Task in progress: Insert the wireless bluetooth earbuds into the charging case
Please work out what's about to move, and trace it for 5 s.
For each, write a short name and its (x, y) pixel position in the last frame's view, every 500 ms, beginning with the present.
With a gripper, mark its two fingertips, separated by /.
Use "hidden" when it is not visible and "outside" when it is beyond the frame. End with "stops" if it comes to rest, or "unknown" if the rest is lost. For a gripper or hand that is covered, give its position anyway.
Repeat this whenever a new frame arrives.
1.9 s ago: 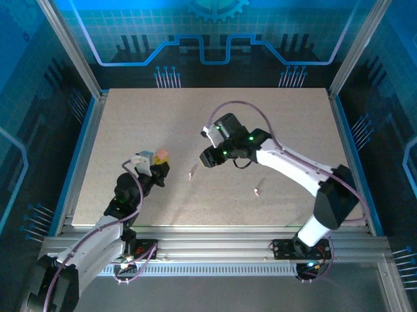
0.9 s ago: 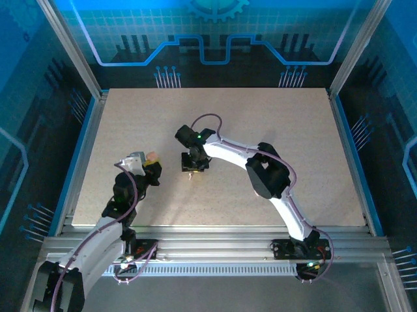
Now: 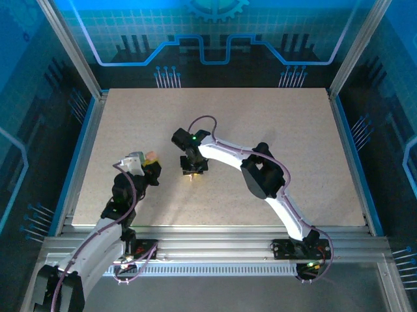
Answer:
pink charging case: (150, 157) (150, 157) (164, 159) (178, 162) (192, 164) (193, 163) (195, 163) (195, 162) hidden hidden hidden
robot's left gripper: (153, 159)/(156, 159) (153, 160)/(156, 160) (155, 160)/(159, 160) (171, 165)/(174, 165) (193, 166)/(195, 168) (200, 165)/(202, 168) stops
robot's right gripper: (188, 174)/(194, 174) (190, 175)/(195, 175) (195, 175)/(199, 174) (205, 161)/(209, 161) (208, 155)/(212, 155) (202, 156)/(206, 155) (197, 157)/(201, 155) (197, 157)/(200, 156) (196, 160)/(200, 157) (195, 161)/(201, 157) (204, 155)/(212, 152)

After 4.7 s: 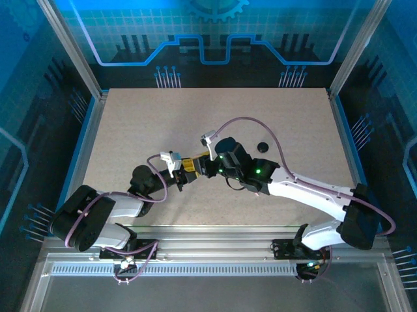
pink charging case: hidden (200, 168) (200, 173) (199, 175) (199, 175) (199, 175) (199, 175) (199, 172) (202, 164) (204, 161) (205, 161)
pink earbud: hidden (204, 172) (204, 176) (203, 179) (203, 179) (203, 179) (203, 178) (203, 175) (206, 166) (208, 162) (208, 162)
pink earbud: (256, 192) (256, 192) (256, 192) (256, 192) (256, 192) (256, 192) (255, 190) (250, 180) hidden hidden hidden
robot's left gripper: (200, 163)/(201, 167) (200, 169)/(202, 173) (200, 175)/(201, 178) (199, 177)/(201, 181) (199, 177)/(201, 181) (199, 177)/(200, 180) (199, 177)/(200, 181) (200, 174)/(202, 177) (202, 165)/(205, 168) (205, 162)/(207, 165) (205, 162)/(208, 165)
robot's right gripper: (195, 160)/(202, 156) (219, 157)/(227, 155) (251, 181)/(259, 179) (253, 191)/(261, 187) (253, 190)/(260, 187) (253, 192)/(259, 189) (255, 190)/(259, 189) (245, 172)/(249, 172) (241, 160)/(245, 160) (234, 154)/(237, 154) (219, 153)/(222, 153)

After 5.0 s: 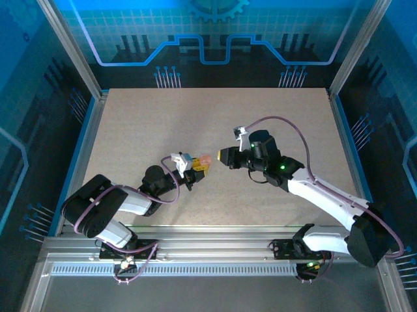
pink earbud: (208, 162) (207, 161) (206, 160) (206, 160) (206, 159) (206, 159) (208, 161) (211, 166) (212, 168) stops
pink earbud: hidden hidden hidden hidden hidden hidden (209, 157) (211, 161) (212, 164) stops
robot's right gripper: (220, 153)/(222, 153) (211, 154)/(214, 153) (209, 153)/(212, 153) (208, 153)/(211, 152) (208, 153)/(211, 152) (208, 155)/(211, 155) (209, 155)/(215, 153) (224, 159)/(233, 151) (225, 178)/(230, 159) (218, 176)/(220, 158) (212, 176)/(211, 160)

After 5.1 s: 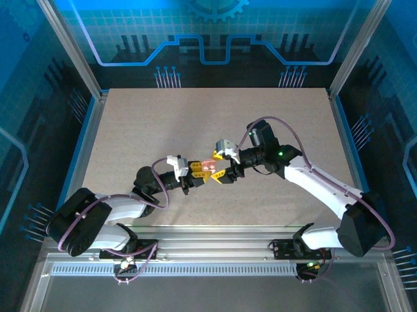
pink charging case: (208, 166) (209, 169) (209, 169) (211, 168) (216, 165) (224, 160) (227, 164) (231, 162) stops
robot's left gripper: (209, 167)/(210, 172) (210, 168)/(211, 172) (210, 168)/(211, 172) (209, 168)/(211, 173) (195, 152)/(208, 170) (159, 142)/(182, 147) (131, 152)/(155, 151) (125, 153)/(149, 150) (121, 152)/(146, 148) (133, 151)/(156, 150) (131, 147)/(154, 146)
robot's right gripper: (212, 176)/(211, 161) (222, 175)/(221, 162) (215, 171)/(215, 161) (213, 169)/(213, 166) (220, 163)/(220, 161) (226, 158)/(227, 157) (229, 162)/(232, 161) (233, 160)/(238, 159) (250, 152)/(266, 146) (278, 159)/(301, 155) (276, 153)/(298, 149)

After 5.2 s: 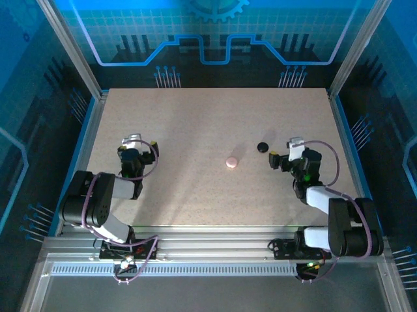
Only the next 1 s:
robot's right gripper: (273, 152)/(295, 148) (266, 149)/(287, 144) (266, 148)/(287, 144)

